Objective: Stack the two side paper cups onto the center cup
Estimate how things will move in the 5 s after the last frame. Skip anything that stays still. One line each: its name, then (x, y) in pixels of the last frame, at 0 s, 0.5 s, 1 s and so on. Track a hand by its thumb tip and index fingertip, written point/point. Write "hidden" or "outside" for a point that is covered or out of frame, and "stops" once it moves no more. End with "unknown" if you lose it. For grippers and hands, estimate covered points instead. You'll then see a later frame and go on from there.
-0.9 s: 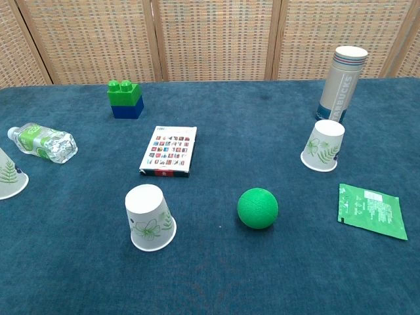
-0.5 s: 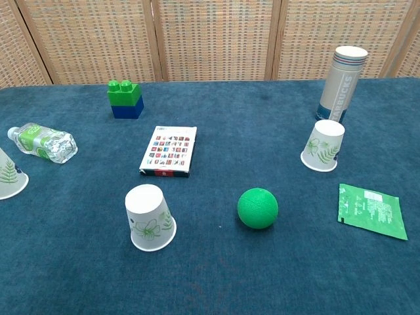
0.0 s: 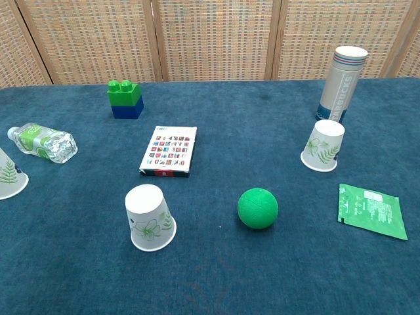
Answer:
white floral paper cup: (1, 172) (1, 172) (2, 166) (0, 150) (33, 123) (88, 145) (121, 170) (126, 178) (140, 200) (147, 212) (147, 212)
left robot hand: outside outside outside outside (20, 123)/(42, 85) (68, 149)/(96, 113) (103, 173)/(131, 140) (110, 181)/(138, 149) (108, 185)/(155, 121) (57, 151)/(98, 61) outside

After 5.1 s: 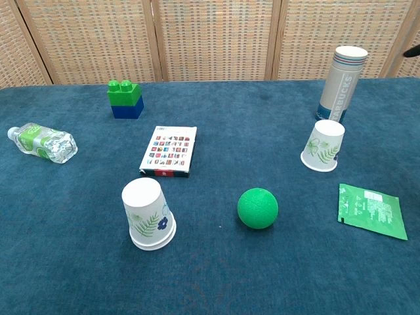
white floral paper cup: (323, 146) (323, 146) (323, 146) (319, 143) (291, 127) (226, 123) (160, 160) (142, 165) (143, 178) (145, 199) (146, 208)
right robot hand: (419, 115)/(404, 55) (352, 152)/(324, 100) (331, 155)/(315, 123) (324, 148)/(317, 121) (300, 135)/(287, 101) (243, 135)/(214, 93) (172, 172)/(144, 127) (152, 176)/(126, 132) (152, 184)/(123, 142) (148, 185)/(115, 142) (192, 153)/(147, 95)

